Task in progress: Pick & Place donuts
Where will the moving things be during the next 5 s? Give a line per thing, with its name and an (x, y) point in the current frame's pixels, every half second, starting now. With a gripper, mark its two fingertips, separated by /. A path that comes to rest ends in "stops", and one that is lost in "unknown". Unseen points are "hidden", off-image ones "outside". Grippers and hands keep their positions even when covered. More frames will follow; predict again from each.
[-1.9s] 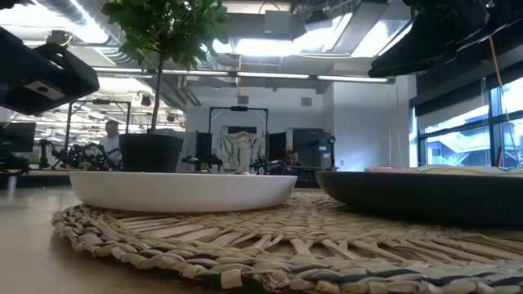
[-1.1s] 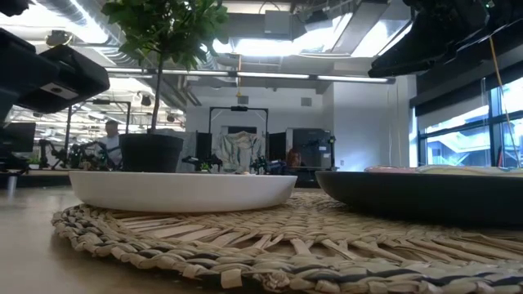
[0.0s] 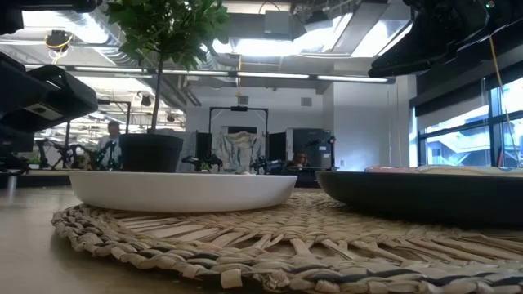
small purple-frosted donut: hidden hidden (215, 130) (209, 173) (208, 177) (207, 179) (207, 179) (203, 180) hidden hidden hidden
robot's left gripper: outside (16, 106)/(14, 105) (214, 139)/(214, 139) (209, 174)/(209, 174) (209, 174)/(209, 174) (207, 175)/(207, 175) (207, 174)/(207, 175) (201, 175)/(201, 178) (205, 169)/(203, 172) (212, 132)/(212, 130) (29, 143)/(5, 132)

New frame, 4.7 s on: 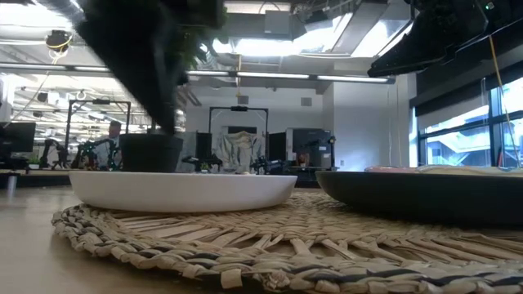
large mint-frosted donut: hidden hidden hidden hidden hidden hidden hidden hidden hidden (123, 78) (241, 110)
robot's left gripper: (173, 134)/(165, 126) outside outside outside outside outside outside outside outside (173, 80)/(168, 76) (330, 51)/(331, 48)

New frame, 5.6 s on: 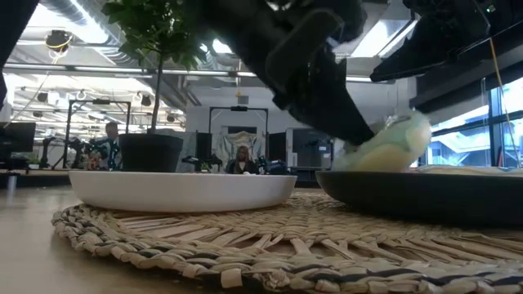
robot's left gripper: (367, 145)/(369, 145) (366, 149)/(369, 149) (363, 151)/(368, 150) (360, 152)/(368, 151) (314, 109)/(312, 101) (297, 128)/(289, 115) (273, 32)/(260, 9) (257, 4)/outside (258, 10)/outside (256, 16)/outside (222, 35)/(207, 13)
robot's right gripper: (373, 74)/(370, 79) (374, 75)/(371, 80) (375, 78)/(372, 83) (376, 78)/(372, 83) (413, 49)/(403, 74) outside outside outside outside outside outside

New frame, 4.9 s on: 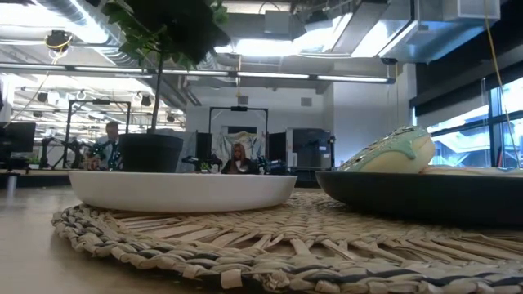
small orange-frosted donut: hidden hidden (302, 52) (283, 67) (264, 71) (254, 57) (253, 58) (254, 61) (254, 63) (236, 87) (214, 117)
robot's left gripper: (229, 44)/(213, 22) (217, 16)/outside (215, 17)/outside (214, 17)/outside (216, 44)/(213, 26) (246, 59)/(251, 41) (243, 70)/(252, 56) (245, 67)/(250, 59) (247, 64)/(247, 63) (209, 73)/(209, 72) (193, 105)/(194, 104)
robot's right gripper: outside (490, 82)/(490, 83) (320, 47)/(320, 48) (278, 91)/(278, 91) (265, 72)/(265, 72) (256, 59)/(256, 60) (256, 59)/(257, 60) (257, 62)/(258, 63) (259, 65)/(260, 66) (300, 64)/(301, 70) (308, 75)/(309, 80)

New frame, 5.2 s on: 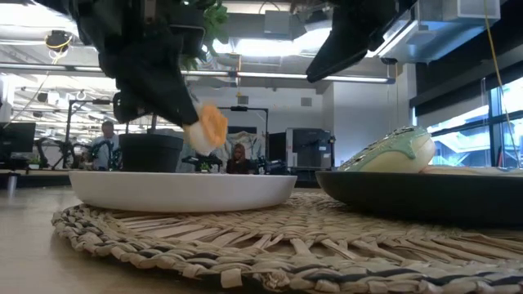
small orange-frosted donut: (205, 129) (203, 135) (201, 141) (199, 147) (198, 147) (197, 149) (196, 152) (193, 152) (181, 152) (157, 161) (157, 161)
robot's left gripper: (193, 127)/(193, 126) (191, 127)/(191, 127) (191, 126)/(192, 125) (188, 148)/(188, 148) (187, 149)/(189, 148) (184, 152)/(186, 149) (182, 143)/(188, 134) (177, 145)/(185, 133) (162, 136)/(169, 123) (145, 146)/(153, 136) (130, 154)/(138, 146)

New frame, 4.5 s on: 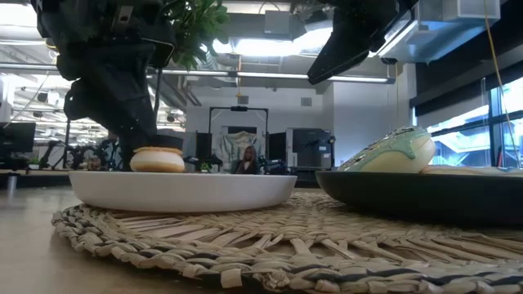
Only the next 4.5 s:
small orange-frosted donut: (157, 161) (157, 161) (164, 160) (171, 158) stops
robot's left gripper: (145, 146)/(153, 136) (130, 154)/(138, 146) (123, 167)/(128, 163) (135, 165)/(141, 159) (142, 162)/(148, 156) (141, 162)/(147, 156) (147, 159)/(153, 151) (149, 124)/(152, 112) (173, 59)/(175, 50) (188, 65)/(194, 59)
robot's right gripper: (310, 77)/(311, 82) (310, 77)/(311, 82) (309, 77)/(311, 82) (309, 76)/(311, 82) (309, 76)/(311, 82) (309, 76)/(311, 82) (309, 76)/(311, 82) (306, 73)/(307, 79) (265, 82)/(271, 86) (276, 107)/(280, 109)

